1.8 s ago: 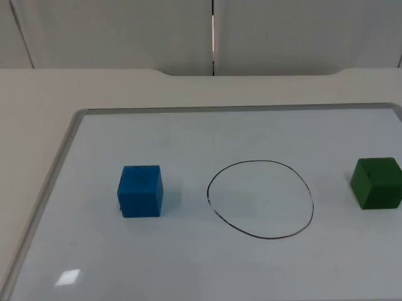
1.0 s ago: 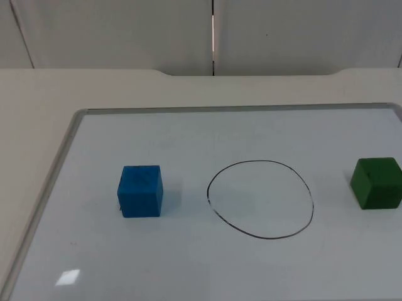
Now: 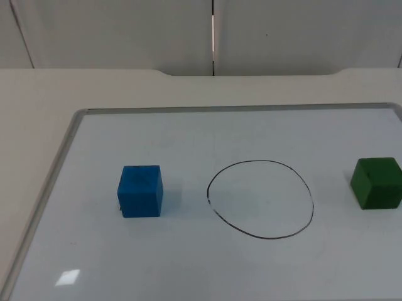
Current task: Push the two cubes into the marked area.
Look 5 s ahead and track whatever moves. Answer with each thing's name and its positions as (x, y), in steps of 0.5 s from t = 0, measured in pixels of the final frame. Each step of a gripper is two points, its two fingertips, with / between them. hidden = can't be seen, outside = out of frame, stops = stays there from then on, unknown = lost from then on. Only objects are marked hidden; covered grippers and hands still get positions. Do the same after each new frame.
blue cube: (141, 191) (141, 191) (141, 191) (141, 191) (141, 191) (141, 191) (141, 191) (141, 191) (145, 191) (155, 191) (162, 191)
robot's left gripper: outside outside (23, 107)/(24, 107) (69, 127)/(69, 127) (98, 153)/(98, 153) (97, 176)/(97, 176) (103, 190)/(103, 190) (112, 193)/(112, 193) (119, 197)/(119, 197) (129, 200)/(129, 200) (137, 196)/(137, 196)

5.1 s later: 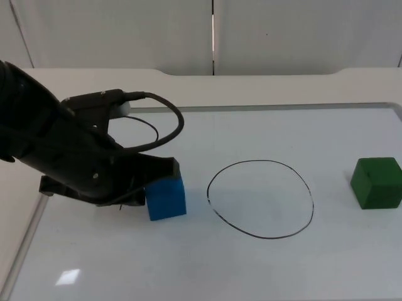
blue cube: (164, 191) (172, 190) (180, 190) (191, 191) (204, 192) (218, 193) (224, 194) (229, 194) (245, 191) stops
robot's left gripper: (141, 199)/(141, 199) (146, 195)/(146, 195) (159, 191)/(159, 191) (162, 195)/(162, 195) (185, 196)/(185, 196) (193, 199)/(193, 199) (199, 198)/(199, 198) (206, 202)/(206, 202) (222, 201)/(222, 201) (222, 201)/(222, 201) (212, 144)/(212, 144)

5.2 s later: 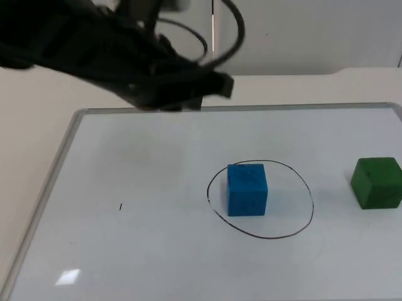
robot's left gripper: (199, 100)/(199, 100) outside outside outside outside stops

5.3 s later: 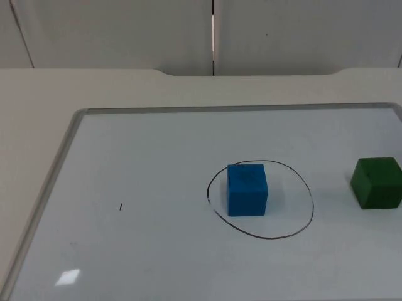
green cube: (378, 183) (378, 183) (378, 183) (378, 183) (378, 183) (378, 183) (368, 184) (359, 185) (352, 187) (341, 189) (325, 191)
robot's right gripper: outside outside outside outside outside outside (399, 190)/(399, 190) (384, 190)/(384, 190) (380, 197)/(380, 197) (368, 195)/(368, 195) (361, 195)/(361, 195)

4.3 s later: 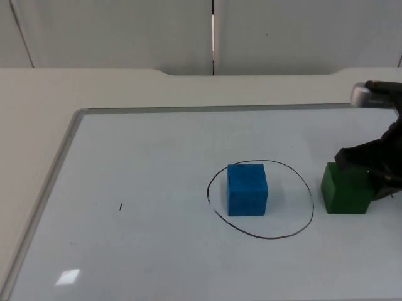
green cube: (347, 188) (331, 190) (318, 191) (315, 192) (310, 192) (296, 193) (289, 193) stops
robot's right gripper: (377, 197)/(377, 197) (361, 193)/(361, 193) (347, 196)/(348, 196) (348, 197)/(349, 197) (346, 200)/(346, 200) (329, 197)/(329, 197) (318, 194)/(318, 194) (325, 171)/(325, 171) (376, 48)/(376, 48) outside outside

